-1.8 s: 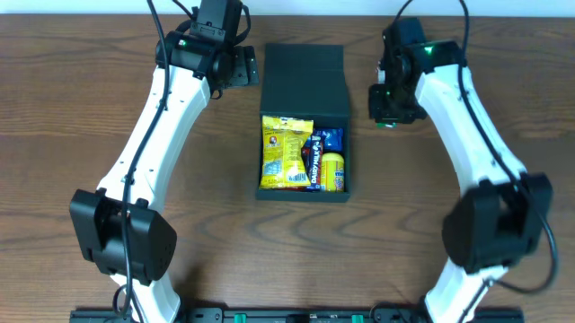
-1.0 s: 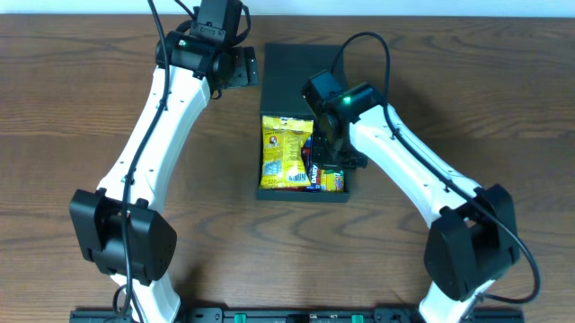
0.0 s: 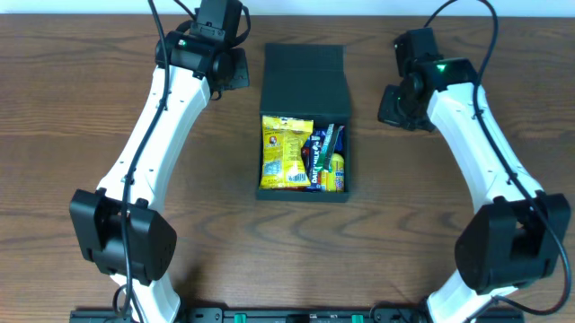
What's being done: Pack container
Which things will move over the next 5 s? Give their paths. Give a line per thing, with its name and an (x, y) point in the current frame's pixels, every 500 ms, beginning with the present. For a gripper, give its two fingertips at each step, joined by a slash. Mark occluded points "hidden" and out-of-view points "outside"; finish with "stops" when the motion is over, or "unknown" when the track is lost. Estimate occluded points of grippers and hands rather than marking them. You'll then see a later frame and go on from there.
dark green box lid: (305, 79) (305, 79) (305, 79) (305, 79) (303, 79) (302, 76) (303, 68) (305, 63) (308, 74) (305, 157) (305, 157)
robot's left gripper: (225, 75)/(226, 75) (244, 69)/(244, 69) (259, 92)/(260, 91) (261, 92)/(261, 92) (247, 97)/(247, 96) (261, 95)/(262, 95) (265, 92)/(265, 92) (265, 74)/(265, 74) (261, 69)/(262, 69) (258, 87)/(259, 87) (236, 95)/(237, 95)
robot's right gripper: (399, 118)/(399, 118) (377, 78)/(377, 78) (352, 95)/(352, 95) (343, 101)/(343, 101) (341, 100)/(341, 100) (338, 95)/(338, 95) (335, 92)/(335, 92) (336, 81)/(336, 81) (346, 86)/(346, 86) (349, 107)/(349, 107) (380, 109)/(380, 109)

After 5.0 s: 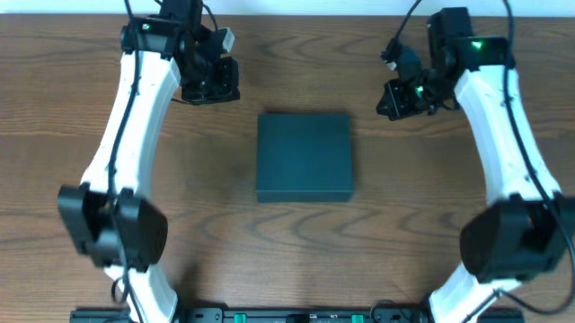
robot's left gripper: (236, 95)/(237, 95) (226, 179)/(227, 179) (202, 204)/(243, 207) (202, 204)/(243, 208) (131, 194)/(179, 187) (119, 223)/(164, 210) (125, 228)/(169, 215) stops
robot's right gripper: (380, 109)/(380, 109) (393, 189)/(393, 189) (375, 229)/(416, 217) (375, 229)/(416, 217) (375, 229)/(416, 217) (375, 229)/(416, 217) (375, 229)/(416, 217) (375, 229)/(416, 217) (375, 229)/(416, 217) (375, 229)/(416, 217) (401, 215)/(452, 205)

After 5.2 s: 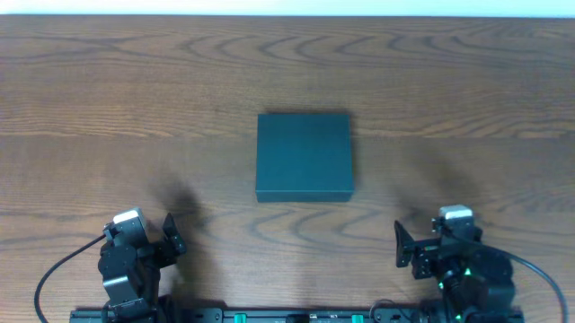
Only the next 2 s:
robot's right gripper: (396, 223)/(444, 216) (385, 227)/(428, 223) stops

